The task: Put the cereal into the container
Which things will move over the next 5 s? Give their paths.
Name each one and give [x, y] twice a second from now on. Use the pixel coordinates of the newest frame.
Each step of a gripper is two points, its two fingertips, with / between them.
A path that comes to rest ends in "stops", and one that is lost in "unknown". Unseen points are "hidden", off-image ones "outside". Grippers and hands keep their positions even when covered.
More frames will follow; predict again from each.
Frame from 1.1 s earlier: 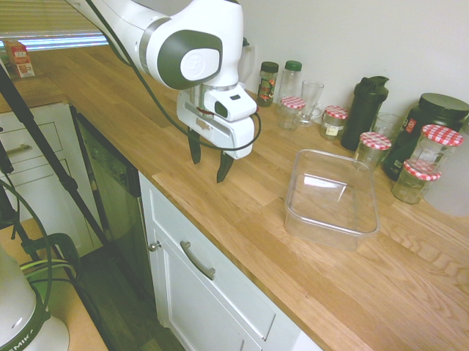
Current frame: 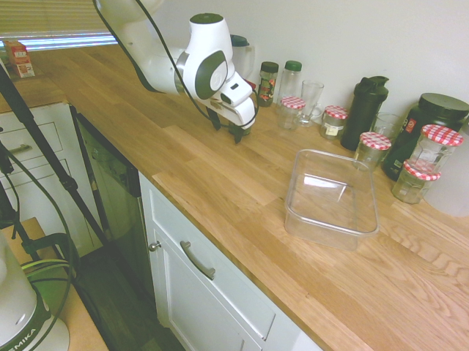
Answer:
small green cereal cup: [240, 121] [240, 121] [240, 121] [240, 121] [243, 115] [278, 102] [343, 116] [348, 152] [332, 180] [328, 201] [331, 202]
gripper: [237, 141]/[219, 129] [243, 131]/[225, 119] [245, 128]/[226, 118] [245, 130]/[226, 120] [243, 128]/[229, 120] [264, 102]/[250, 94] [347, 123]/[329, 110] [351, 158]/[332, 144] [333, 191]/[317, 175] [332, 209]/[317, 193] [327, 214]/[312, 197]

